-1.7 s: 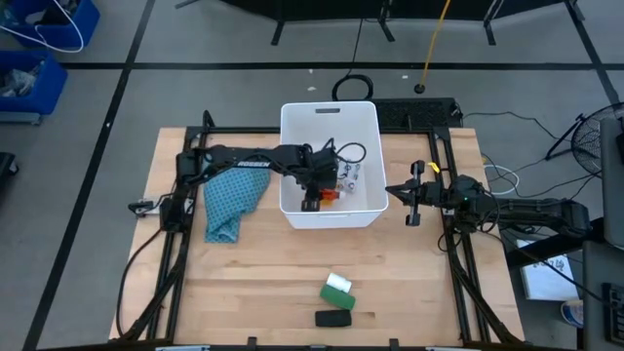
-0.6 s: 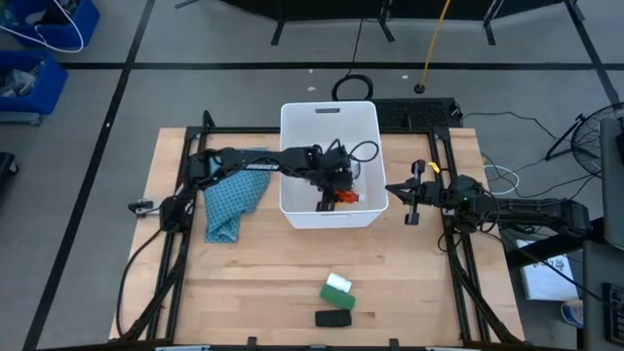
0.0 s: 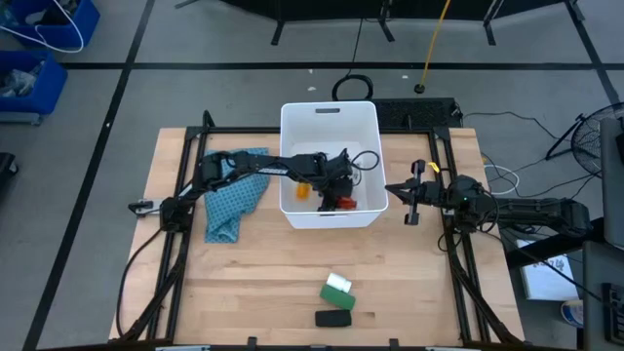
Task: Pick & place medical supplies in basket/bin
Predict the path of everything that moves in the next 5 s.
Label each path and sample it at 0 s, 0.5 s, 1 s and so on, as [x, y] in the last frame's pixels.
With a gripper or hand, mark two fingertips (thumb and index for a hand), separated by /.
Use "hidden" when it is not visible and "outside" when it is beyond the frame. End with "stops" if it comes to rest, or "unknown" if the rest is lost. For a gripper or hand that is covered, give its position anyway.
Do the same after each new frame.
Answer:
robot's left gripper: [341, 198]/[339, 207] [348, 181]/[344, 201] [317, 172]/[314, 185] [287, 188]/[287, 188] [276, 192]/[276, 192] [276, 191]/[277, 192] [276, 189]/[277, 191] stops
robot's right gripper: [385, 188]/[385, 188] [385, 188]/[385, 188] [385, 188]/[385, 188] [385, 193]/[385, 193] [385, 193]/[385, 193] [390, 197]/[390, 197] [368, 234]/[368, 234] [338, 268]/[338, 265] [334, 281]/[335, 265] [335, 285]/[338, 269] [341, 288]/[344, 272]

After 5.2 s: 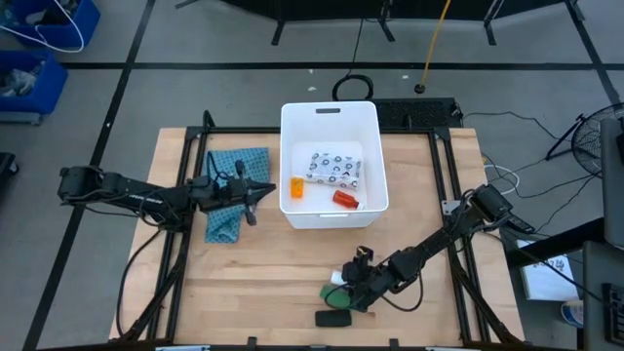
white pill bottle: [343, 279] [340, 275] [371, 257] [402, 221] [403, 208] [406, 195] [384, 156] [350, 132] [334, 132] [339, 136] [339, 139]
human hand: outside outside outside outside outside outside outside outside [381, 349]/[369, 334] [382, 347]/[365, 322] [380, 345]/[363, 318]
robot's right gripper: [341, 287]/[344, 273] [340, 282]/[340, 270] [369, 270]/[364, 255] [405, 226]/[401, 212] [403, 214]/[401, 202] [405, 209]/[404, 196] [392, 162]/[396, 149] [341, 118]/[344, 107] [336, 137]/[333, 126] [340, 141]/[337, 132] [341, 153]/[338, 144]

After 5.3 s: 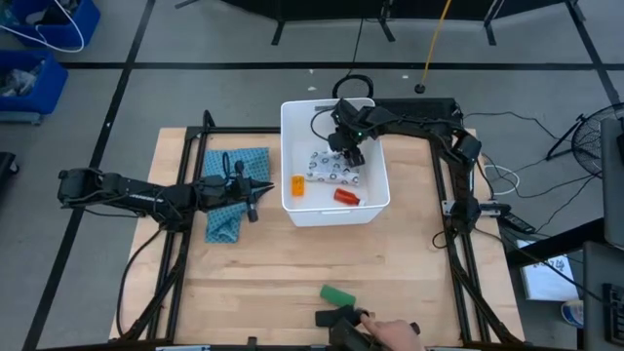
human hand: [379, 344]/[362, 316] [385, 344]/[374, 314] outside outside outside outside outside outside outside outside outside
robot's left gripper: [274, 184]/[275, 187] [274, 184]/[275, 187] [274, 184]/[275, 187] [274, 184]/[275, 187] [274, 186]/[274, 188] [274, 186]/[274, 188] [273, 188]/[273, 190] [273, 190]/[274, 193] [275, 223]/[275, 225] [315, 270]/[315, 273] [334, 288]/[329, 307]
robot's right gripper: [340, 152]/[337, 141] [346, 135]/[344, 118] [359, 130]/[359, 128] [381, 167]/[381, 167] [391, 181]/[391, 181] [388, 188]/[388, 188] [386, 193]/[386, 193] [384, 201]/[384, 201] stops

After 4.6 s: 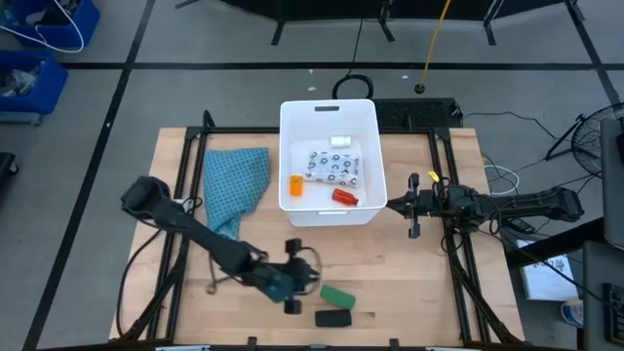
green bandage roll: [337, 297] [337, 297] [337, 297] [337, 297] [323, 274] [299, 234] [274, 194] [261, 163] [296, 169] [332, 175] [345, 186]
robot's left gripper: [320, 273]/[320, 277] [337, 283]/[331, 306] [338, 287]/[328, 310] [336, 288]/[330, 303] [325, 279]/[323, 282] [282, 213]/[282, 220] [258, 178]/[260, 183] [253, 161]/[256, 165] [299, 141]/[300, 146] [341, 165]/[341, 169] [342, 184]/[341, 188]

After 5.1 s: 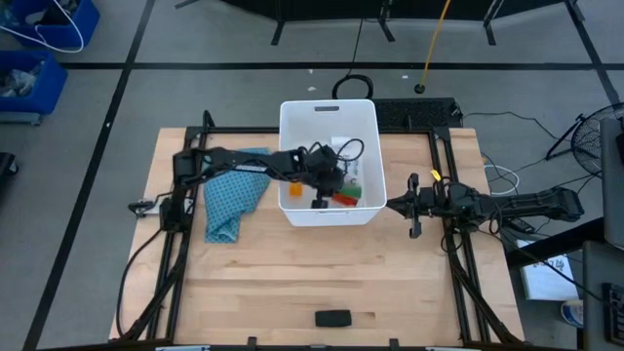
green bandage roll: [345, 189] [341, 203] stops
robot's left gripper: [341, 188]/[340, 191] [336, 201]/[335, 204] [336, 196]/[334, 204] [339, 182]/[334, 202] [305, 169]/[303, 187] [281, 195]/[281, 196] [268, 201]/[268, 201] stops
robot's right gripper: [384, 203]/[384, 203] [384, 203]/[384, 203] [384, 203]/[384, 203] [384, 203]/[384, 203] [384, 204]/[384, 204] [383, 204]/[383, 204] [383, 204]/[383, 204] [385, 209]/[385, 209] [401, 222]/[401, 222] [382, 251]/[382, 251] [346, 295]/[343, 280]

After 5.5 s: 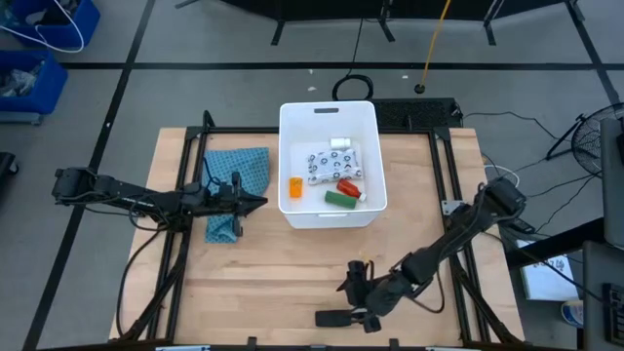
black bandage roll: [333, 318] [333, 318] [333, 318] [335, 319] [334, 328] [333, 335] [333, 337] [333, 337] [333, 337] [334, 336] [334, 330]
robot's right gripper: [342, 316]/[337, 292] [345, 325]/[339, 300] [339, 322]/[337, 298] [335, 328]/[335, 304] [335, 329]/[333, 310] [334, 313]/[334, 310] [348, 349]/[344, 326] outside/[343, 335] outside/[337, 330] [332, 347]/[336, 324] [335, 332]/[336, 325]

